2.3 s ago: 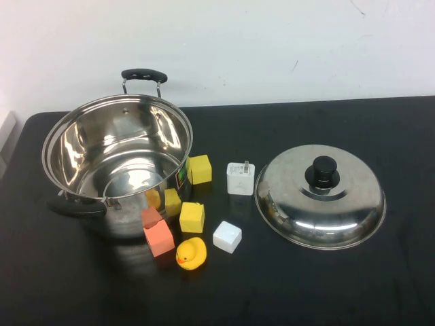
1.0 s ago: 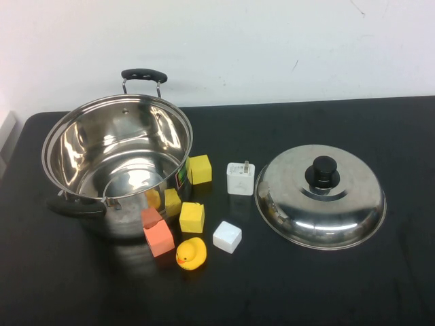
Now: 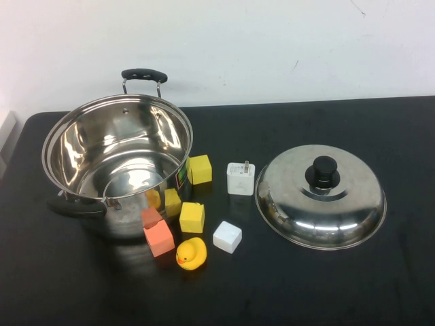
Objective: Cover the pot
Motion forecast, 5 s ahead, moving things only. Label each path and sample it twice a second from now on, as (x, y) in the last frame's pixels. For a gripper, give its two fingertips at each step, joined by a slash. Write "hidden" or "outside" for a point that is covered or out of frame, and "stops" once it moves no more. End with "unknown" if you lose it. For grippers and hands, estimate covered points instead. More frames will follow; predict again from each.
steel lid with black knob: (321, 196) (321, 196) (321, 196) (321, 196) (321, 196) (321, 196) (321, 196) (321, 196) (320, 197) (319, 197) (320, 182)
robot's right gripper: outside outside outside outside outside outside outside (371, 144)/(371, 144) (323, 166)/(350, 155) (305, 174)/(330, 162) (307, 171)/(326, 162)

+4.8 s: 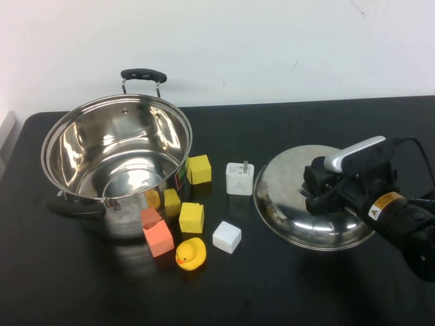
steel lid with black knob: (319, 197) (304, 150) (217, 87) (142, 115) (124, 131) (119, 139) (121, 141) stops
robot's right gripper: (308, 173)/(326, 165) (310, 119)/(330, 106) (196, 50)/(217, 37) (126, 83)/(146, 70) (103, 115)/(121, 100) (98, 111)/(116, 97) (98, 118)/(116, 104) (104, 109)/(127, 92) outside outside outside

